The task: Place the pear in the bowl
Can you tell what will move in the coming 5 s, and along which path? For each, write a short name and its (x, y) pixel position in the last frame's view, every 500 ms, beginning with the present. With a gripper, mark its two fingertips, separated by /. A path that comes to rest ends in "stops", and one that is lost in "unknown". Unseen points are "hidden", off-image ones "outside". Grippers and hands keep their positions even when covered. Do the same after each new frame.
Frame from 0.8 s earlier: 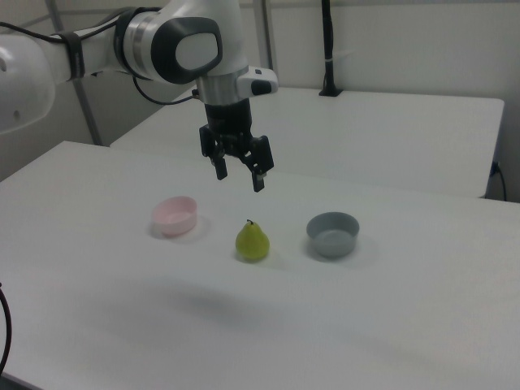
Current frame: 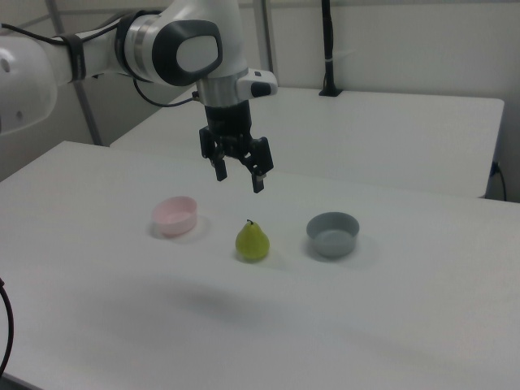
green pear: (253, 242) (253, 242) (252, 242) (251, 242) (252, 230) (254, 205) (234, 200) (203, 203) (173, 206) (167, 208) (169, 209)
gripper: (258, 190)/(225, 180) (261, 200)/(228, 192) (264, 221)/(233, 215) (262, 237)/(232, 233) (264, 244)/(237, 242) (273, 219)/(246, 217) (235, 190)/(209, 188) (177, 190)/(153, 188) (176, 208)/(152, 206) (180, 209)/(153, 207) (183, 184)/(155, 180)

